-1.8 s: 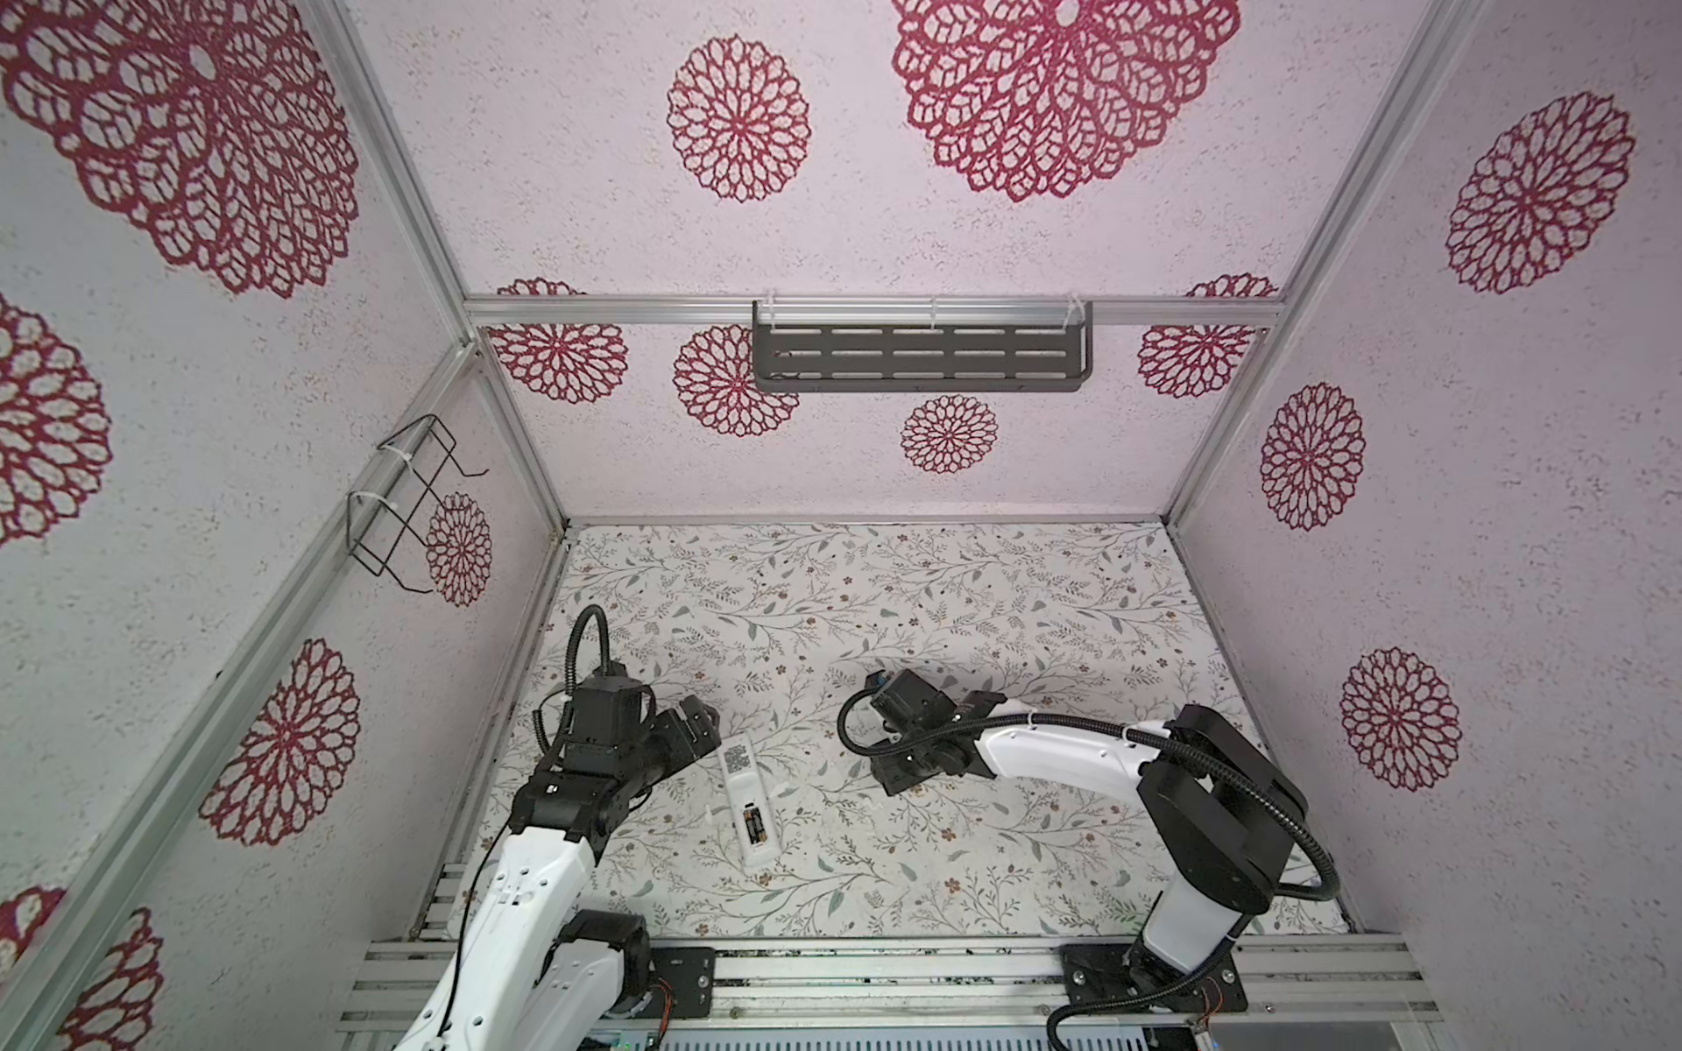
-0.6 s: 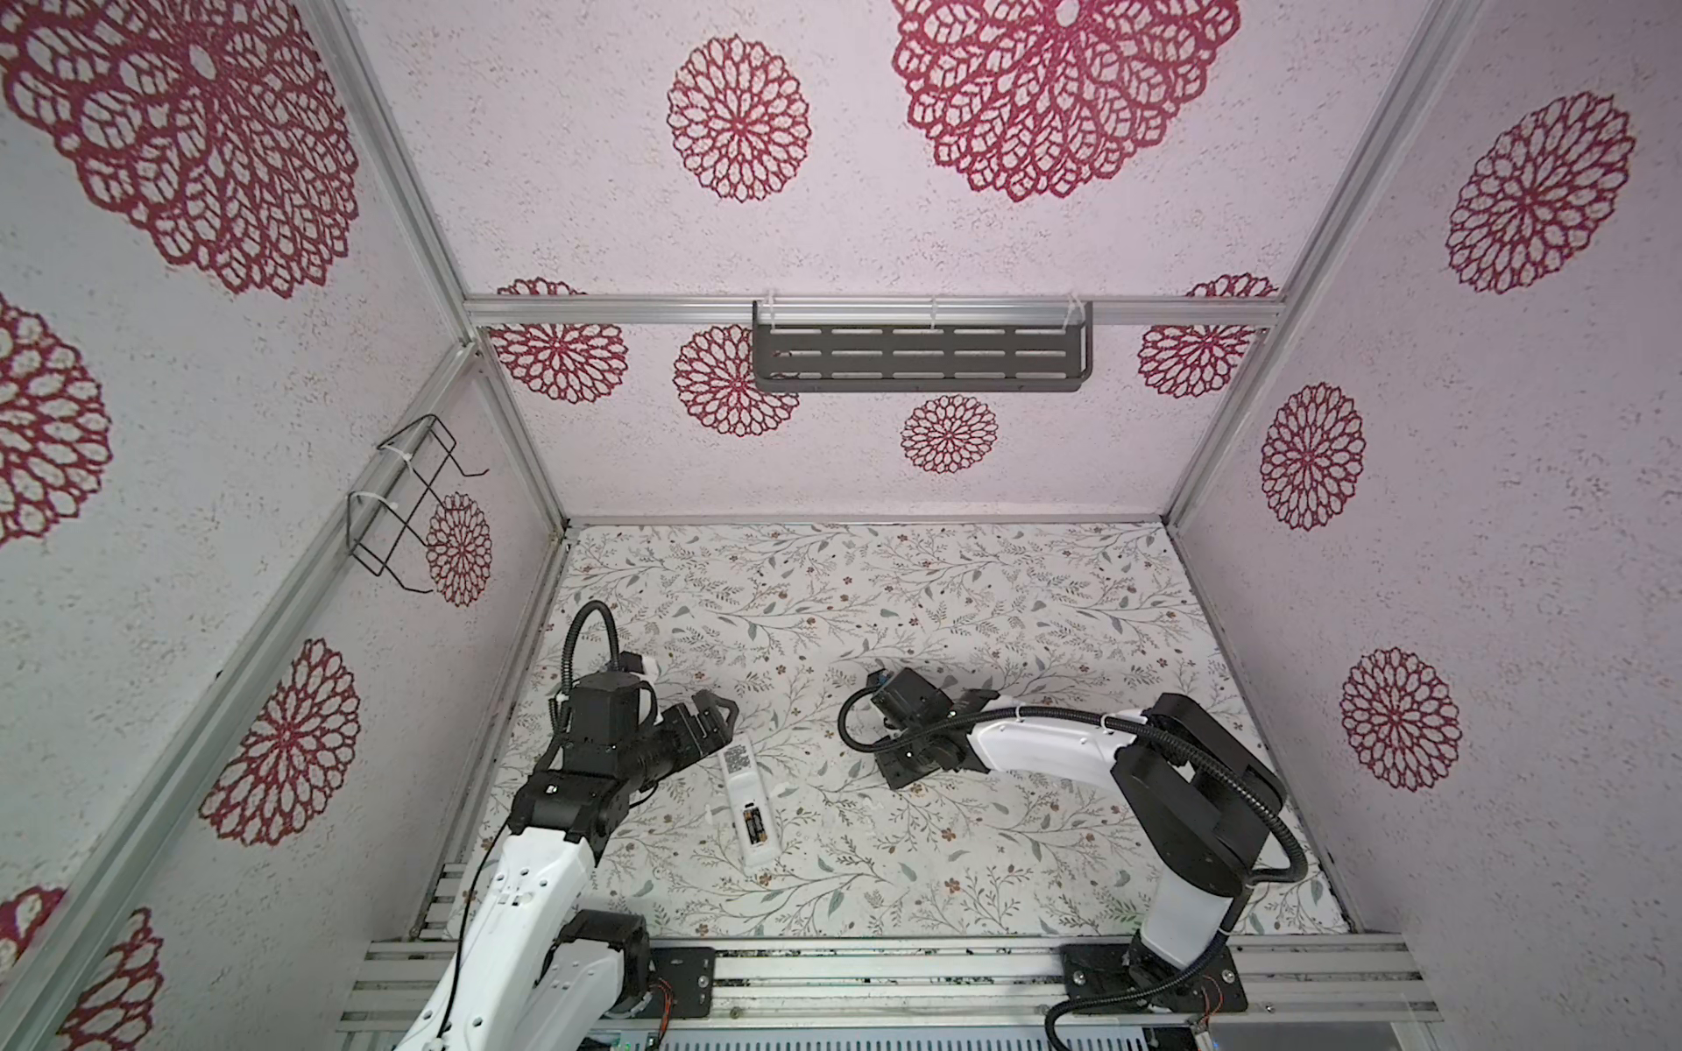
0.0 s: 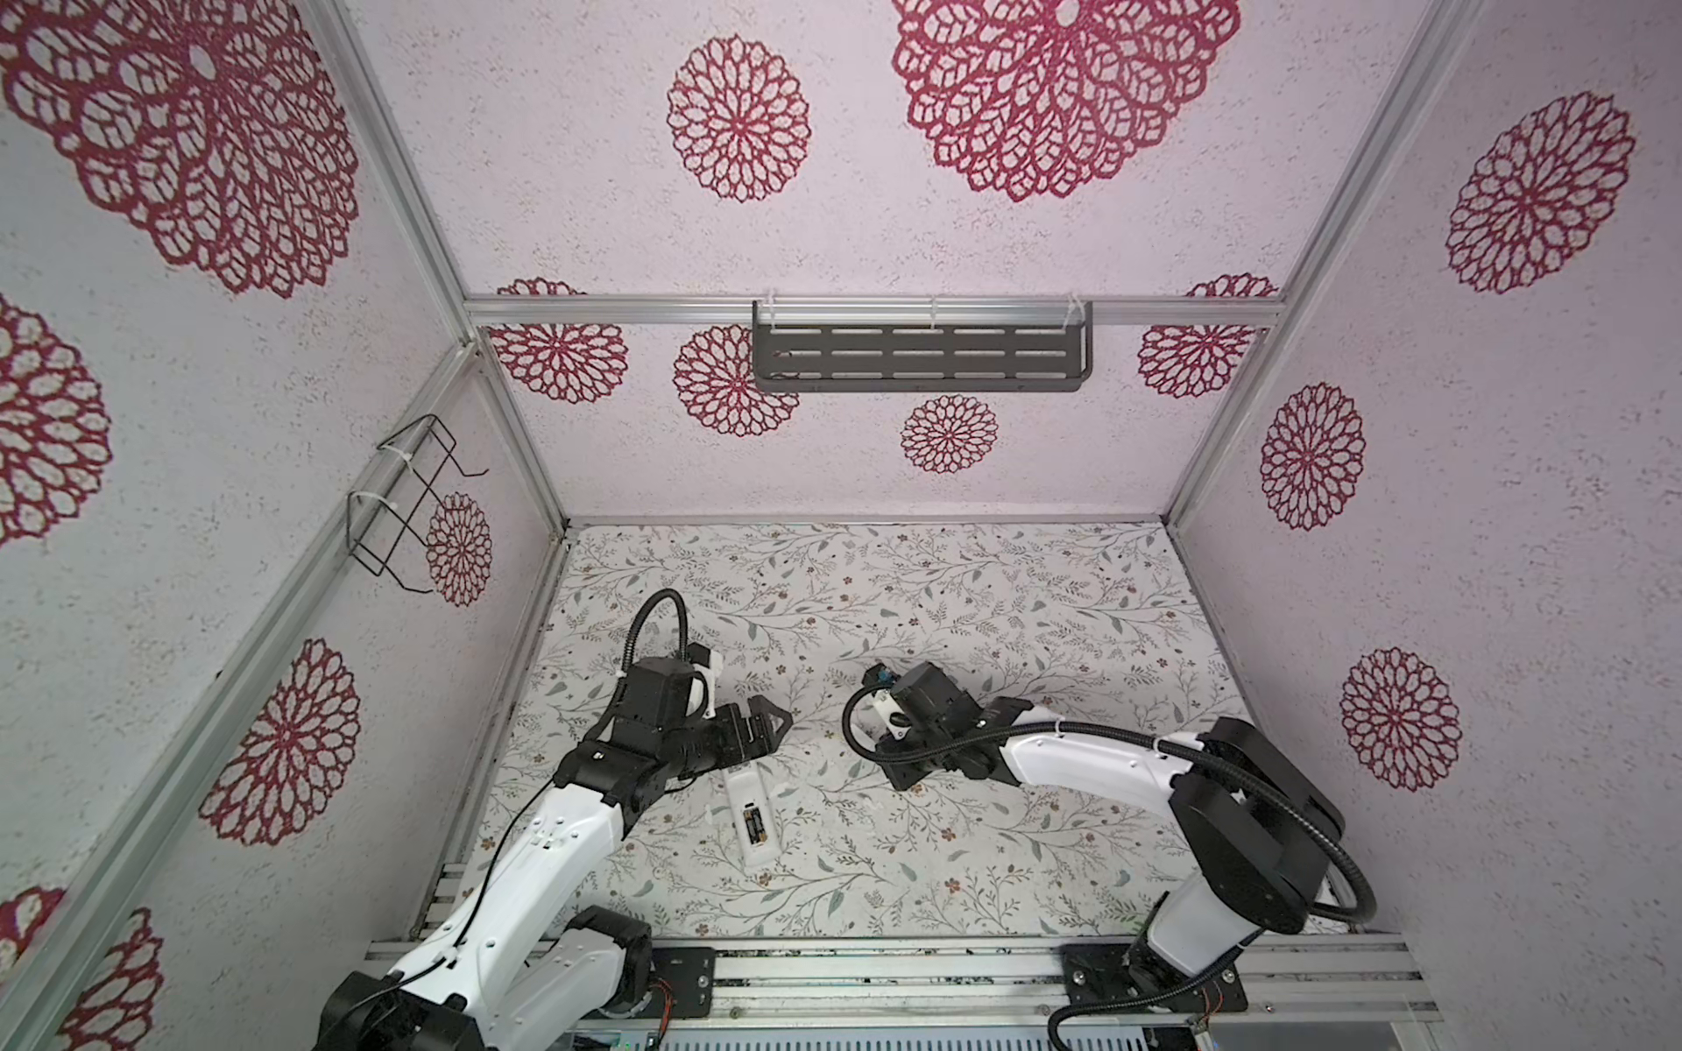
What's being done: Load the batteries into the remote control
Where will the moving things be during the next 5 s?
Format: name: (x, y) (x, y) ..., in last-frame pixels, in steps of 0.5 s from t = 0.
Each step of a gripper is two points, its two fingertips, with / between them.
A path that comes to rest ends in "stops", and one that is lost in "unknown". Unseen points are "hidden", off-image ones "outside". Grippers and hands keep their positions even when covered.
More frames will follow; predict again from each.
white battery cover: hidden (833, 738) (833, 739) (834, 742) (842, 750) (854, 762) (854, 765) (901, 749) hidden hidden hidden
robot's left gripper: (738, 739)/(792, 721) (798, 721)/(827, 714) (820, 713)/(829, 712) (824, 715)/(828, 715) (839, 725)/(841, 726) (849, 735)/(852, 736) (841, 730)/(858, 736) (740, 699)/(795, 705) (716, 705)/(775, 712) stops
robot's right gripper: (878, 758)/(883, 755) (849, 755)/(853, 751) (849, 746)/(853, 742) (854, 745)/(880, 723) (857, 755)/(865, 745) (850, 751)/(854, 745) (851, 750)/(851, 750) (901, 734)/(903, 733) (944, 745)/(946, 744) (901, 766)/(924, 750) (931, 749)/(968, 734)

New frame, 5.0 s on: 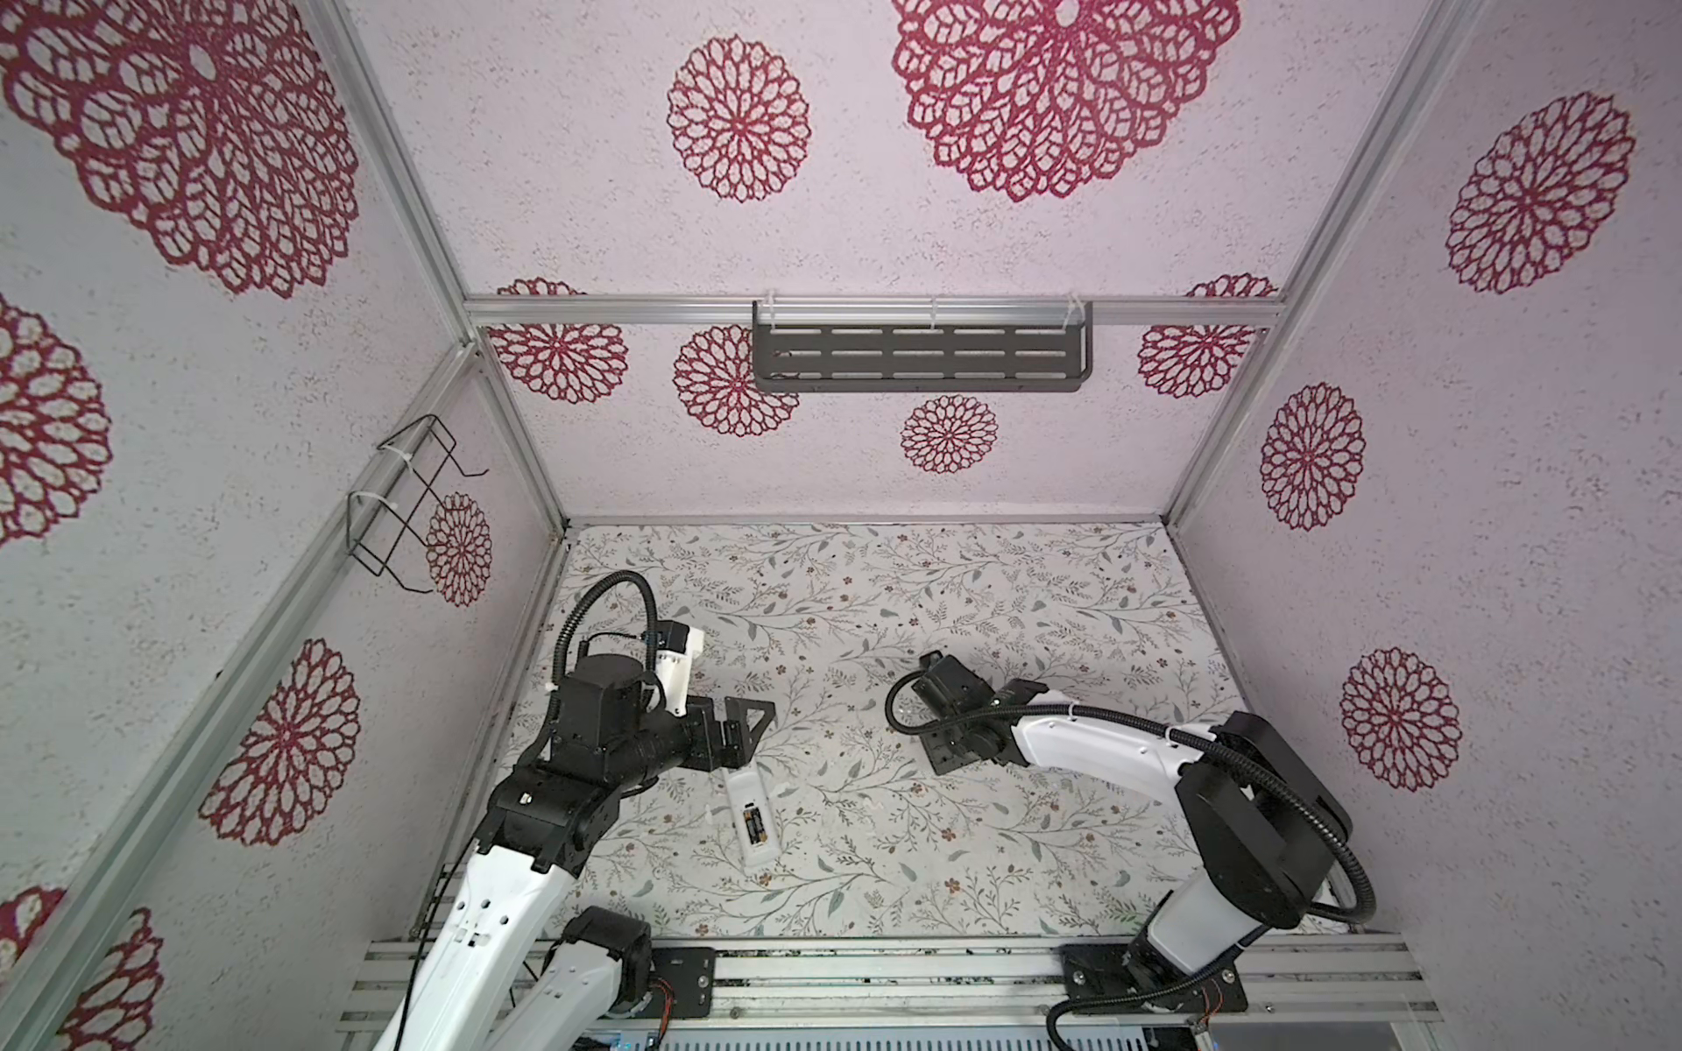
robot's left gripper: (714, 704)/(773, 709) (714, 704)/(773, 709) (715, 704)/(774, 710) (714, 704)/(773, 710) (715, 704)/(774, 710) (716, 703)/(775, 708) (694, 700)/(757, 699) (661, 728)/(724, 706) (661, 735)/(723, 710) (659, 734)/(719, 706) (666, 745)/(721, 713)
robot's right gripper: (931, 749)/(968, 734) (936, 781)/(974, 761) (860, 761)/(895, 737) (872, 737)/(887, 728) (900, 739)/(904, 737) (908, 793)/(911, 790) (894, 805)/(926, 784) (866, 809)/(904, 785) (849, 804)/(881, 781) (870, 812)/(889, 796) (869, 812)/(882, 800)

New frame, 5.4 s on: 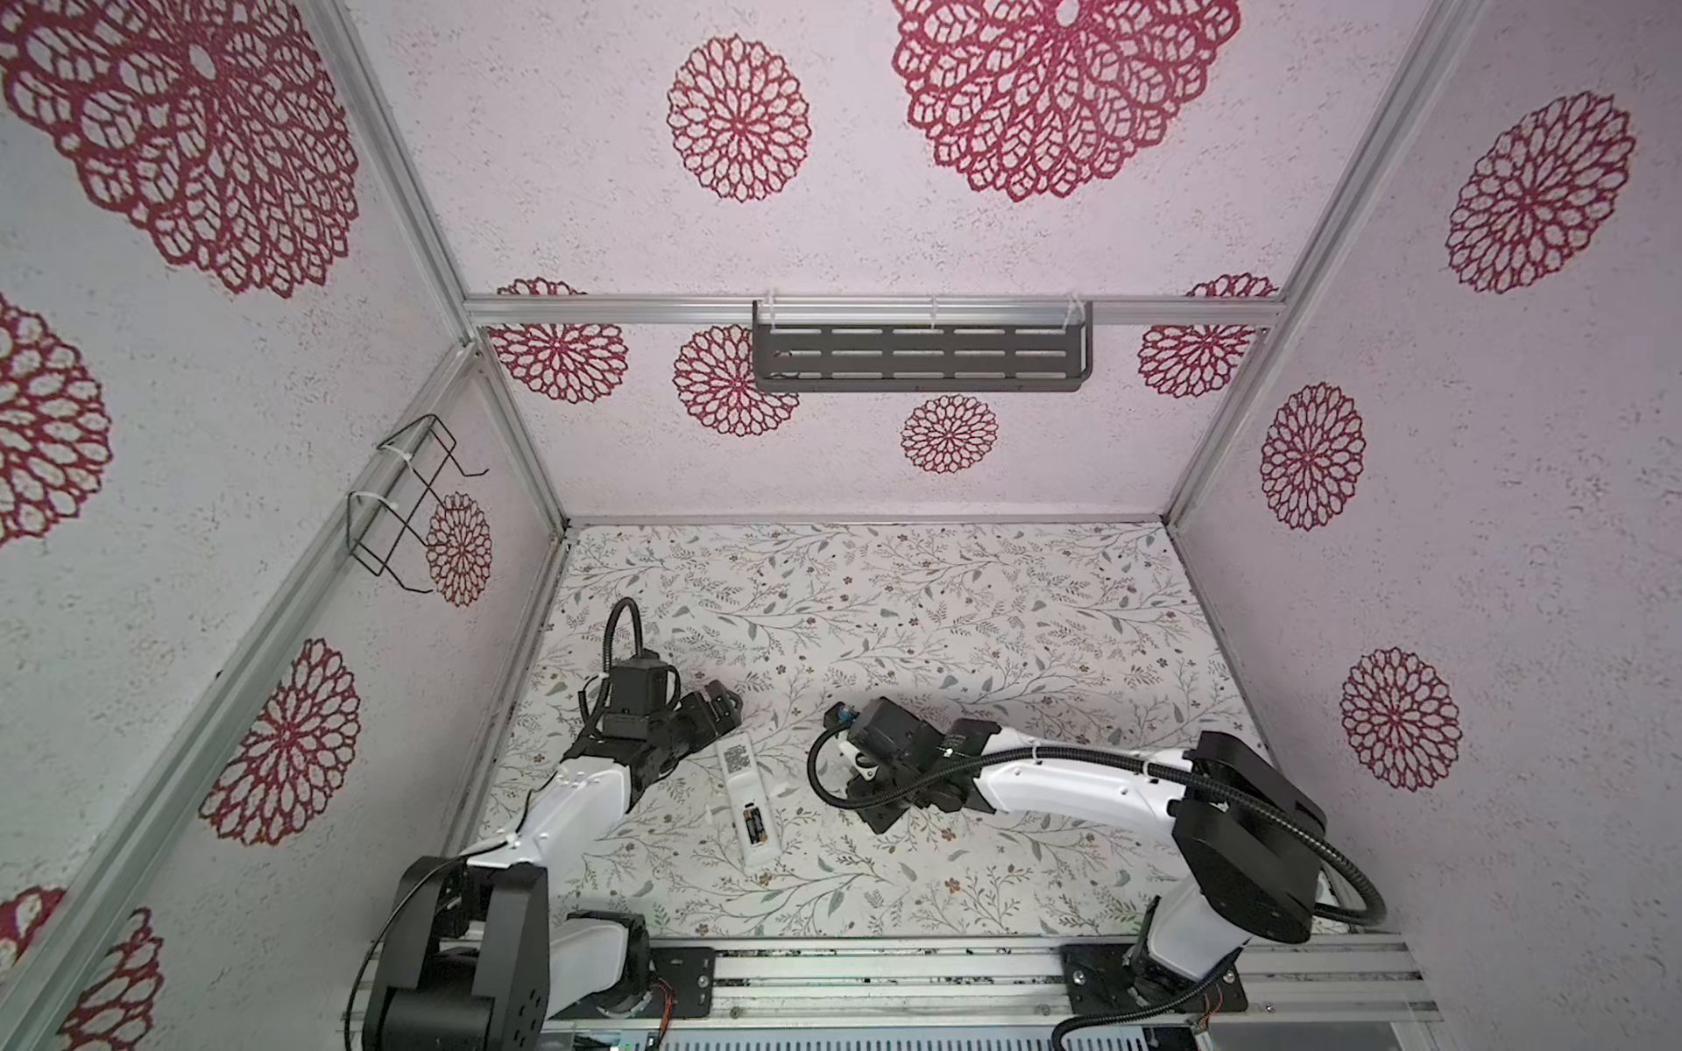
white remote control: (749, 804) (749, 804) (761, 827) (765, 833) hidden hidden hidden (789, 799) stops
robot's left gripper: (691, 733)/(740, 701) (723, 724)/(766, 695) (725, 764)/(772, 736) (710, 797)/(766, 767) (754, 858)/(816, 831) (821, 815)/(879, 791) (772, 812)/(828, 782) (732, 871)/(785, 830) (704, 823)/(747, 775) (671, 756)/(718, 713) (669, 764)/(716, 721)
robot's right gripper: (852, 805)/(863, 794) (861, 796)/(872, 785) (878, 796)/(890, 785) (886, 796)/(897, 785) (893, 790)/(905, 779) (909, 788)/(921, 777) (916, 759)/(927, 750) (888, 759)/(908, 743) (877, 763)/(902, 746) (855, 774)/(886, 755) (849, 770)/(878, 751)

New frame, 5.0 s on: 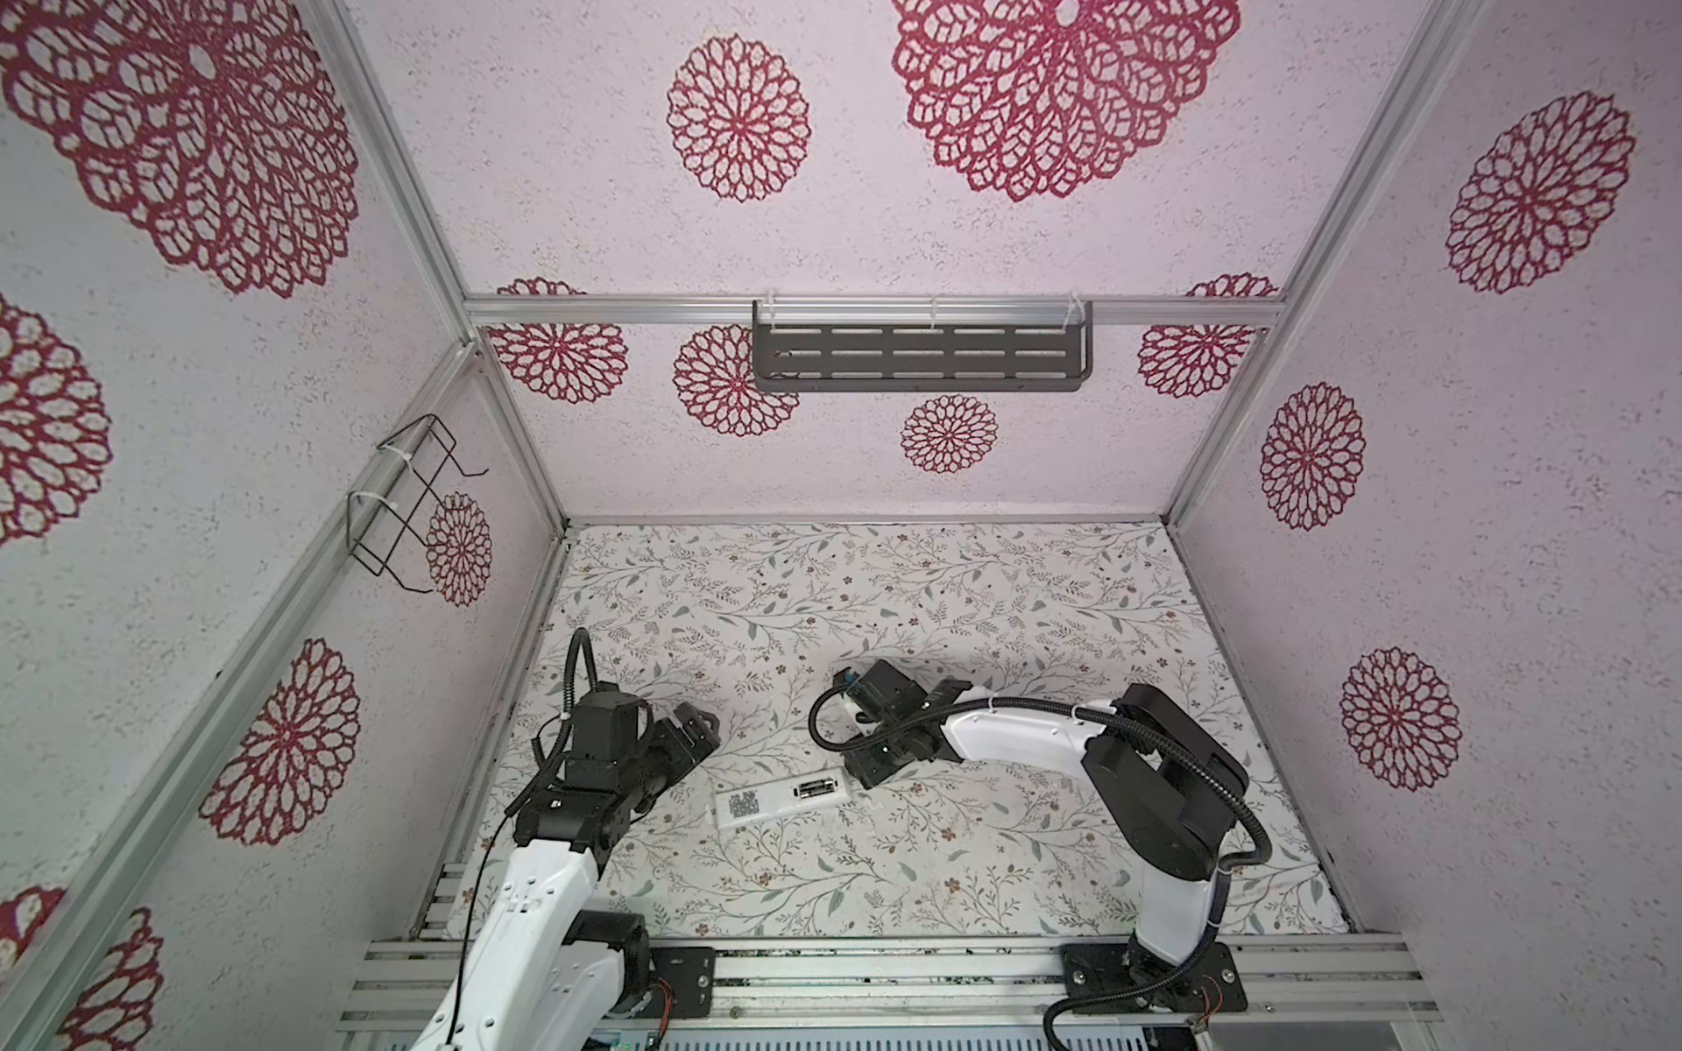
robot's right gripper: (849, 770)/(878, 751) (887, 762)/(917, 745) (836, 754)/(871, 732) (870, 765)/(908, 741) (908, 769)/(944, 742) (879, 760)/(903, 735) (882, 760)/(894, 746) (875, 755)/(885, 743) (877, 751)/(881, 746) (864, 753)/(876, 739) (848, 779)/(860, 760)

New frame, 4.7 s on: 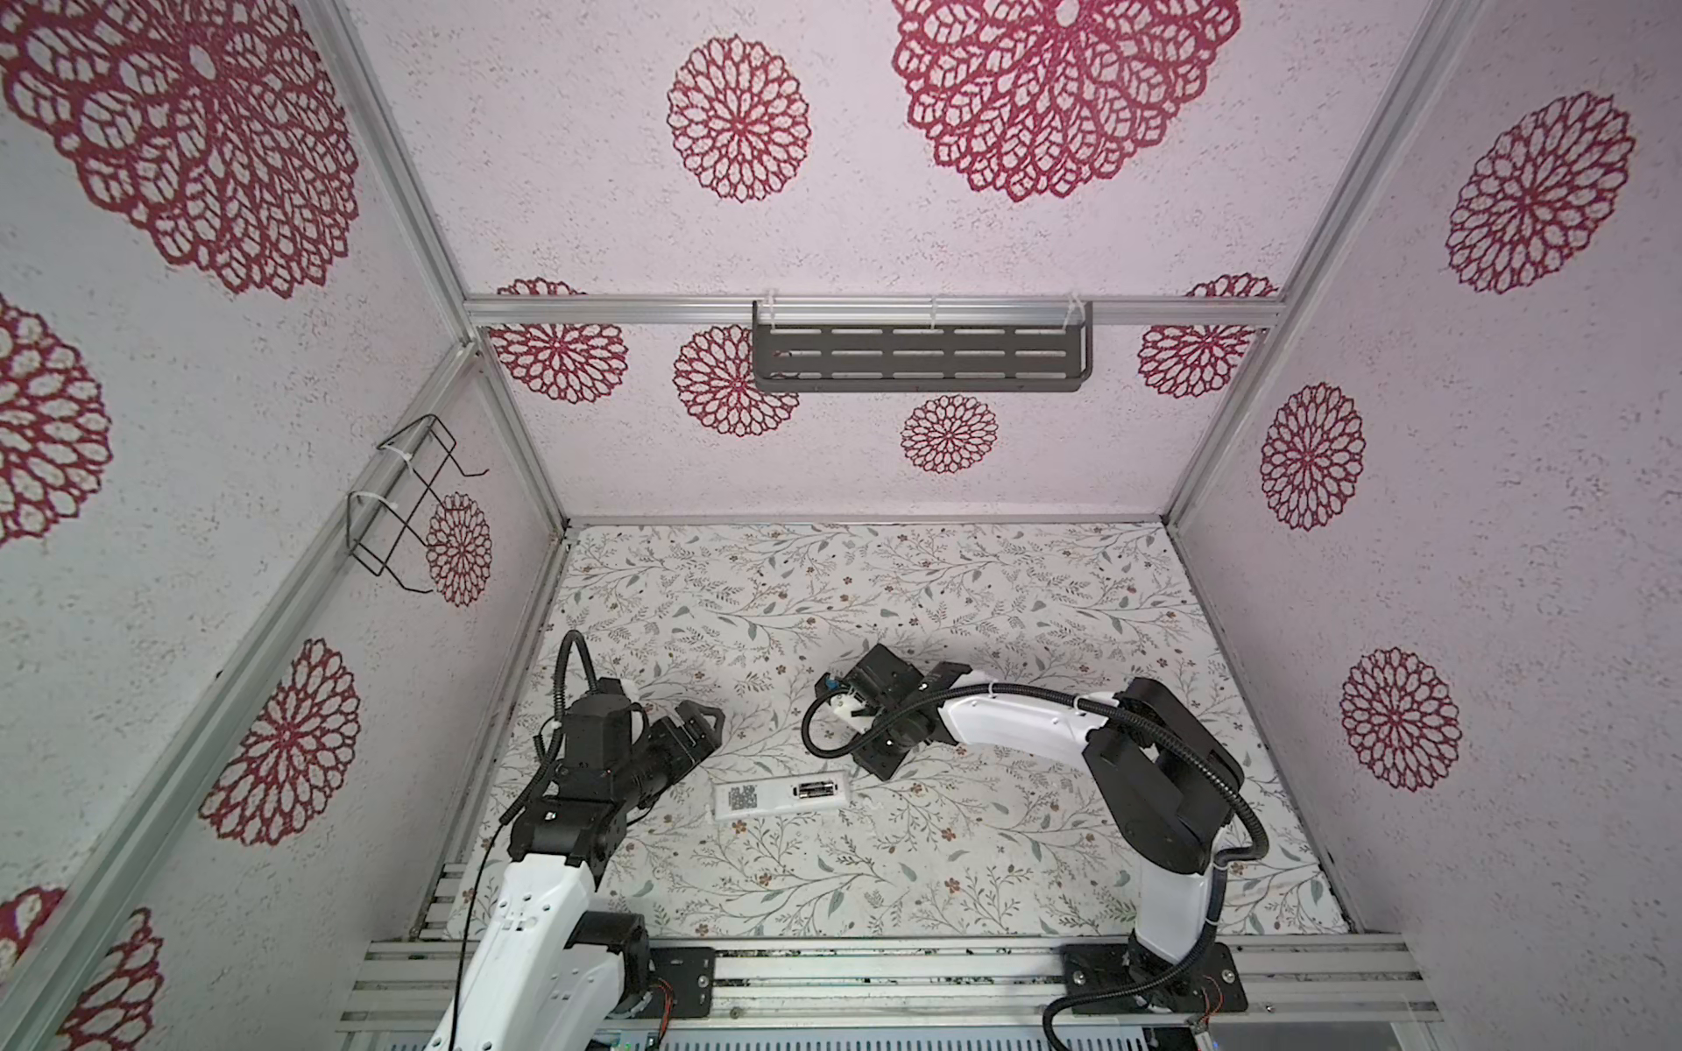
robot's left gripper: (677, 755)/(722, 715) (677, 756)/(722, 715) (677, 756)/(722, 715) (677, 756)/(723, 715) (699, 746)/(742, 711) (763, 729)/(813, 722) (847, 703)/(895, 761) (883, 698)/(920, 775) (903, 705)/(924, 751) (910, 715)/(920, 738) (906, 728)/(910, 735)
robot's right gripper: (857, 764)/(869, 748) (847, 780)/(860, 760) (849, 778)/(859, 761) (849, 764)/(852, 759) (879, 722)/(880, 720) (884, 707)/(885, 707) (892, 708)/(893, 709) (905, 721)/(905, 722) stops

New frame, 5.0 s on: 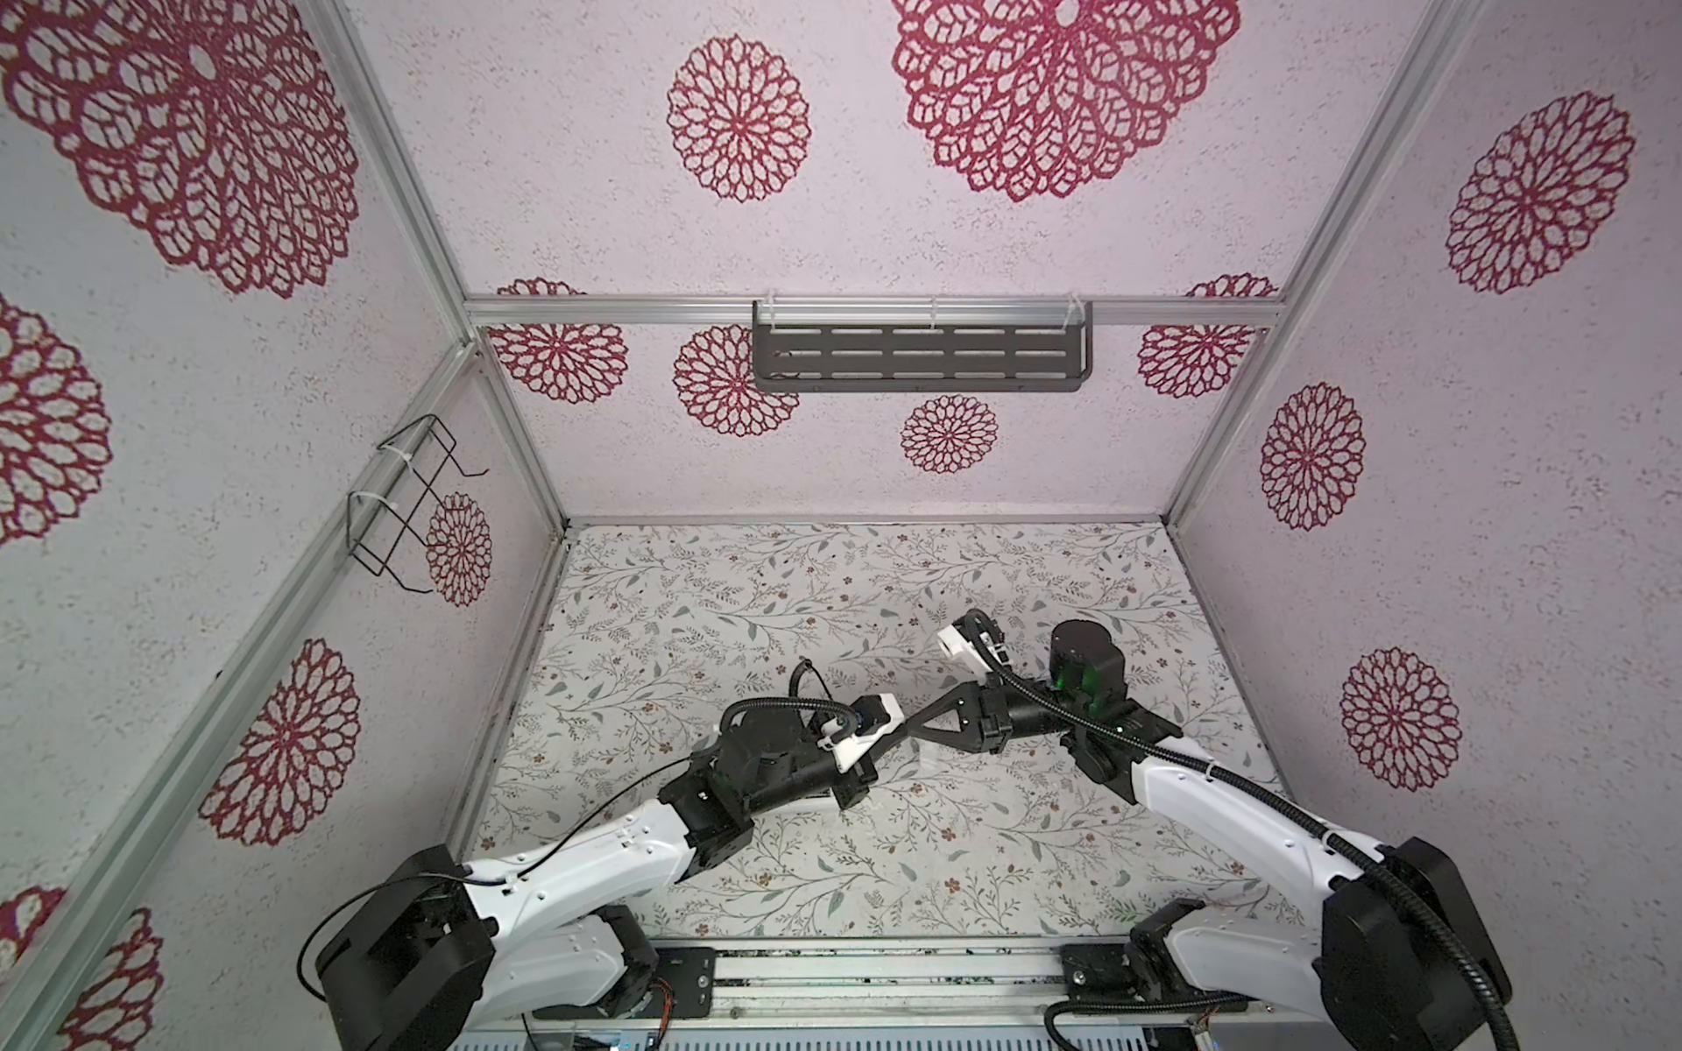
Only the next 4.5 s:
white battery cover: hidden (934, 720) (917, 744) hidden hidden hidden hidden (875, 707) stops
robot's left gripper: (906, 728)/(910, 735) (858, 700)/(872, 713) (755, 680)/(823, 707) (739, 699)/(807, 721) (738, 698)/(807, 720) (738, 698)/(807, 720) (761, 705)/(826, 730) (812, 705)/(861, 750) (872, 694)/(897, 740) (885, 701)/(896, 723)
robot's right gripper: (907, 726)/(907, 728) (955, 723)/(973, 729) (913, 739)/(947, 725) (878, 728)/(903, 702) (863, 728)/(878, 710) (865, 721)/(873, 712) (853, 707)/(857, 703) (859, 668)/(859, 666) (873, 693)/(870, 690) (871, 695)/(869, 690)

